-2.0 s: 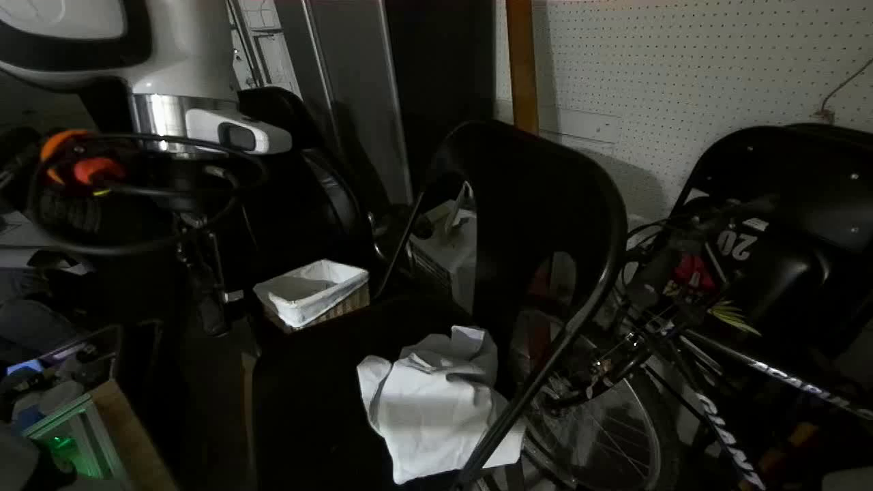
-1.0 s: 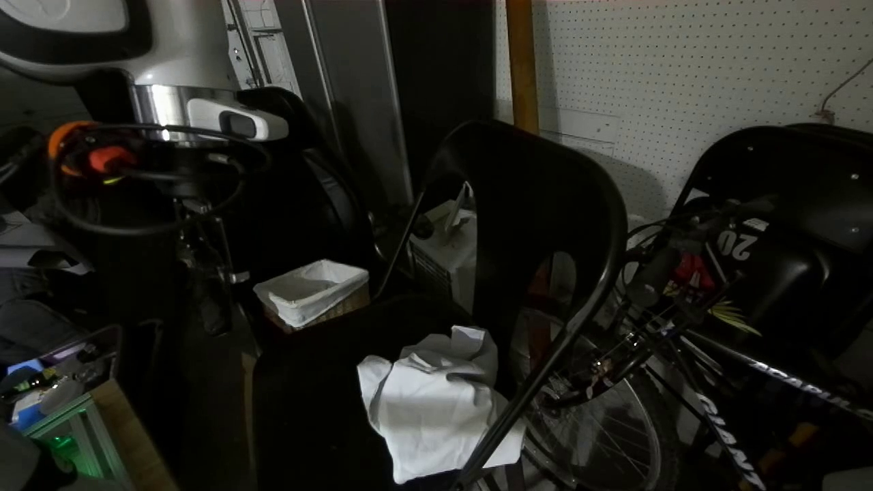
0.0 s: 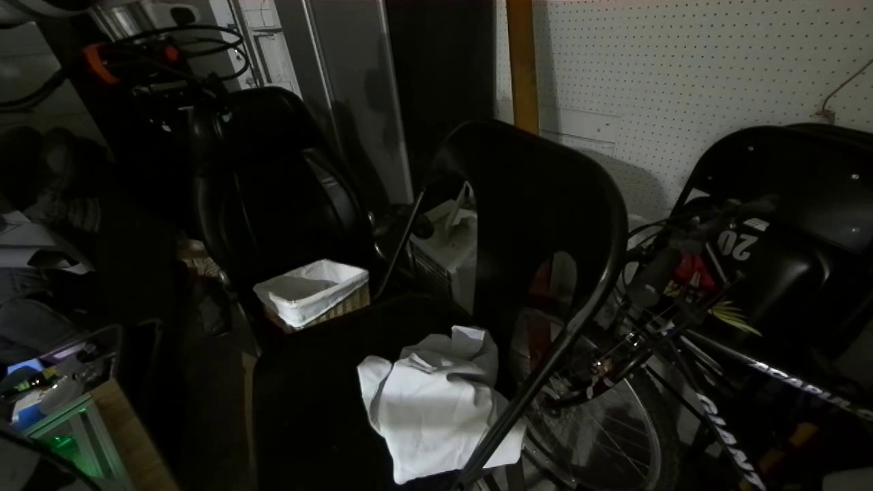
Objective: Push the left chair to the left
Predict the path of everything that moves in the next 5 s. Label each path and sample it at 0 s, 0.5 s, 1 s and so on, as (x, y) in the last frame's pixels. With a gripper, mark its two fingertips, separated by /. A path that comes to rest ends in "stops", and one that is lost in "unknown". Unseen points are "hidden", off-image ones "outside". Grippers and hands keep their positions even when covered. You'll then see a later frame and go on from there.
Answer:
gripper: (232, 133)/(190, 140) (224, 130)/(183, 139) (226, 129)/(185, 138) (229, 128)/(189, 138) (250, 132)/(216, 143) (252, 137)/(221, 148) (246, 143)/(216, 152) (248, 138)/(220, 147) stops

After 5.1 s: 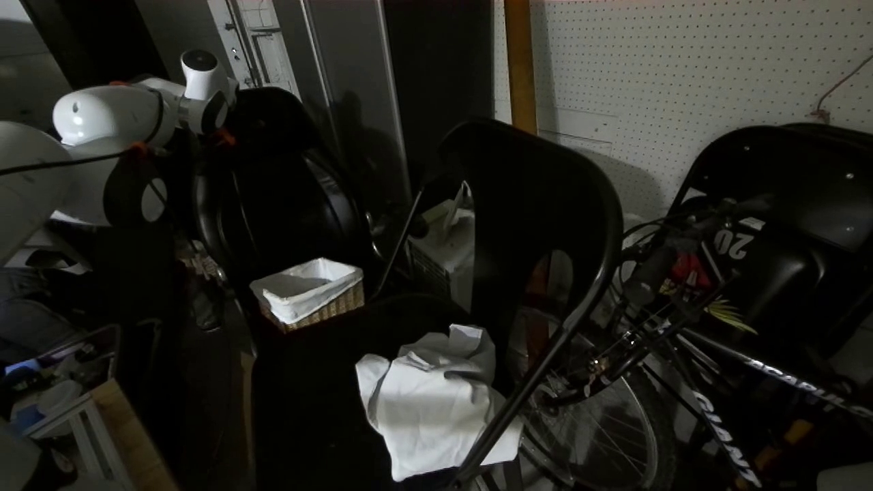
black padded office chair: (285, 229) (284, 228) (283, 226) (275, 225) (264, 226) stops
wicker basket with white liner: (308, 295) (306, 295) (303, 293) (296, 293) (286, 293) stops
gripper: (245, 135)/(218, 145) (246, 134)/(218, 144) (244, 132)/(221, 147) (229, 129)/(210, 148) (188, 122)/(174, 144) (136, 116)/(125, 141) (167, 137)/(150, 155) (208, 164)/(186, 177) (234, 197)/(207, 203) (263, 215)/(232, 217) (268, 216)/(236, 217)

